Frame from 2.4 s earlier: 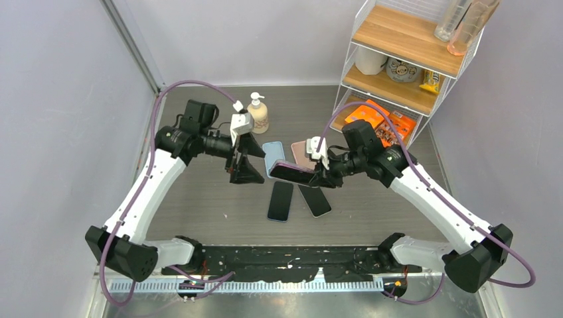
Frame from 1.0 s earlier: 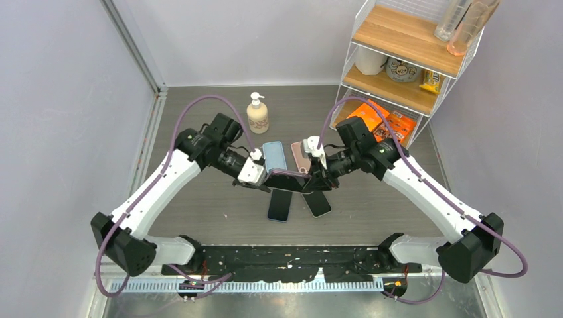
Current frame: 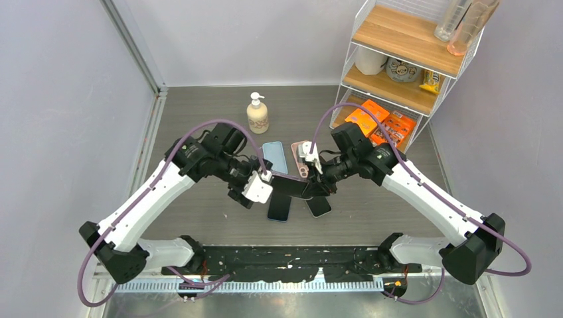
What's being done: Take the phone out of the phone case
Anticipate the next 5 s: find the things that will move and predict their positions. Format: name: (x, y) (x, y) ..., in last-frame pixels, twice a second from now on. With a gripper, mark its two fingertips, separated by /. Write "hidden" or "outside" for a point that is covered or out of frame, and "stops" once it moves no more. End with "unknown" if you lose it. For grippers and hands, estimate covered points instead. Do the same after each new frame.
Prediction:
robot's left gripper: (270, 177)/(259, 199) (274, 163)/(272, 185) (284, 173)/(285, 179) (287, 175)/(287, 177) (292, 171)/(292, 172) (295, 171)/(295, 170) (304, 175)/(304, 175) (291, 160)/(291, 160) (254, 163)/(255, 178) (264, 185)/(262, 203) (267, 181)/(266, 197)
robot's right gripper: (303, 195)/(302, 191) (303, 194)/(303, 190) (303, 194)/(302, 190) (304, 196)/(304, 192) (310, 193)/(310, 189) (314, 193)/(314, 189) (306, 189)/(306, 185) (307, 189)/(306, 185) (311, 195)/(310, 191) (307, 193)/(306, 189) (307, 192)/(306, 188)

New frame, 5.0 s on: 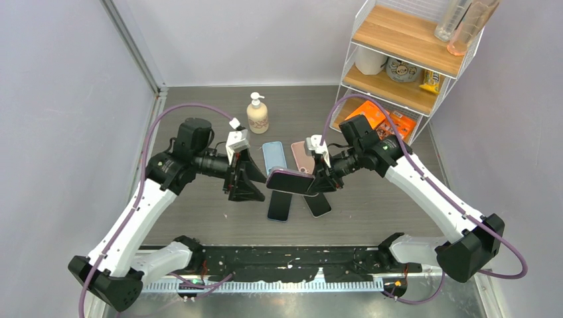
robot's left gripper: (267, 181)/(266, 197) (264, 181)/(264, 198) (265, 179)/(264, 196) (268, 175)/(268, 191) (268, 174)/(268, 190) (270, 171)/(271, 186) (274, 167)/(277, 181) (276, 158)/(281, 173) (281, 162)/(283, 174) (284, 179)/(284, 182) (277, 169)/(278, 189)

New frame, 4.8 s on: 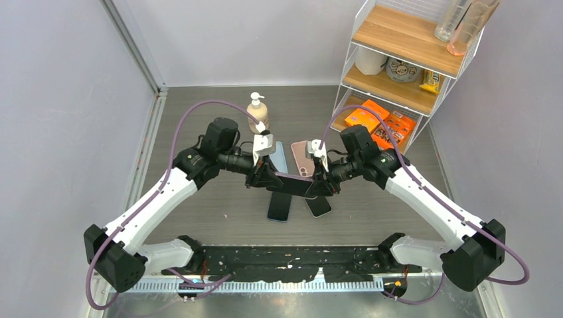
black phone in purple case: (291, 185) (293, 179) (290, 183) (290, 183) (290, 182) (290, 180) (290, 178) (293, 176) (296, 175) (298, 174) (301, 173)
robot's left gripper: (283, 181)/(283, 184) (261, 159)/(264, 185) (261, 179)/(258, 203) (264, 182)/(261, 202) (265, 181)/(263, 200) (261, 180)/(260, 202) (264, 178)/(264, 198) (267, 177)/(267, 196) (273, 172)/(276, 192) (277, 170)/(282, 187) (280, 165)/(287, 180)

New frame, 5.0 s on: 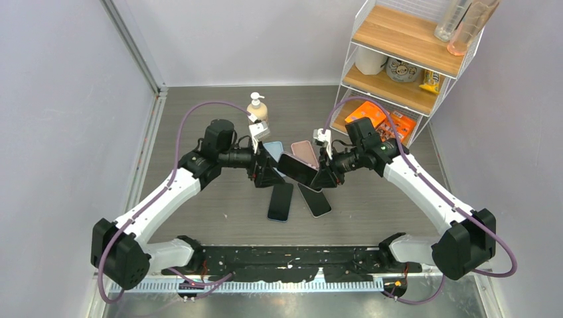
black phone in purple case: (300, 172) (307, 180) (307, 183) (305, 180) (307, 177) (310, 178) (310, 179) (308, 184) (300, 182) (298, 188) (296, 186)
robot's left gripper: (279, 165)/(286, 181) (288, 172)/(291, 178) (289, 177)/(289, 181) (287, 171)/(290, 183) (292, 165)/(297, 178) (297, 167)/(301, 179) (297, 169)/(301, 182) (294, 174)/(296, 185) (282, 172)/(282, 190) (281, 185)/(275, 204) (277, 182)/(273, 202)
robot's right gripper: (310, 187)/(311, 184) (316, 195)/(317, 191) (318, 202)/(319, 198) (314, 198)/(314, 194) (313, 196)/(313, 191) (314, 198)/(315, 193) (313, 201)/(313, 196) (313, 206)/(312, 200) (310, 203)/(307, 196) (306, 199)/(305, 196) (305, 196)/(304, 193)

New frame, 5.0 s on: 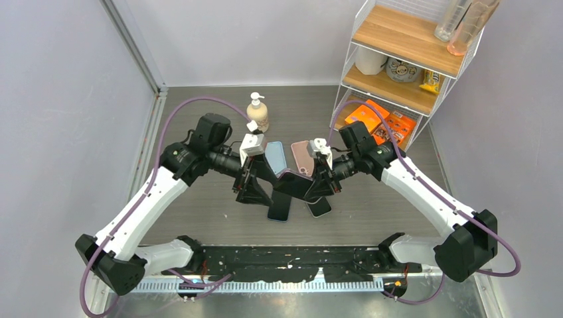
robot's left gripper: (277, 182)/(273, 202) (269, 184)/(264, 206) (270, 185)/(268, 205) (271, 185)/(270, 204) (271, 185)/(269, 204) (270, 182)/(269, 201) (272, 182)/(271, 200) (272, 181)/(271, 200) (276, 178)/(275, 195) (282, 175)/(285, 191) (289, 170)/(293, 183)

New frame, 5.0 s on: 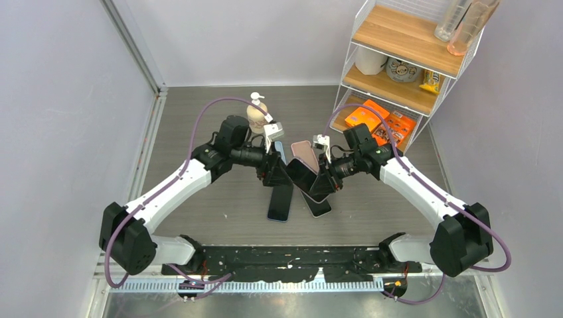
black phone in purple case: (305, 179) (306, 178) (304, 174) (296, 171) (288, 159) (282, 143) (281, 146) (279, 149) (277, 152) (278, 153) (282, 164)
robot's left gripper: (289, 170)/(294, 183) (289, 168)/(295, 181) (284, 162)/(289, 172) (271, 152)/(275, 162) (265, 152)/(266, 168) (274, 145)/(277, 162) (278, 144)/(279, 148) (281, 155)/(281, 158) (273, 145)/(273, 148) (274, 149)/(274, 151) (274, 140)/(276, 163)
robot's right gripper: (309, 193)/(309, 191) (309, 193)/(310, 190) (308, 188)/(308, 184) (304, 189)/(304, 186) (295, 172)/(295, 168) (283, 155)/(282, 152) (282, 163)/(281, 160) (285, 174)/(284, 159) (291, 181)/(291, 161) (284, 171)/(283, 163) (290, 176)/(290, 173)

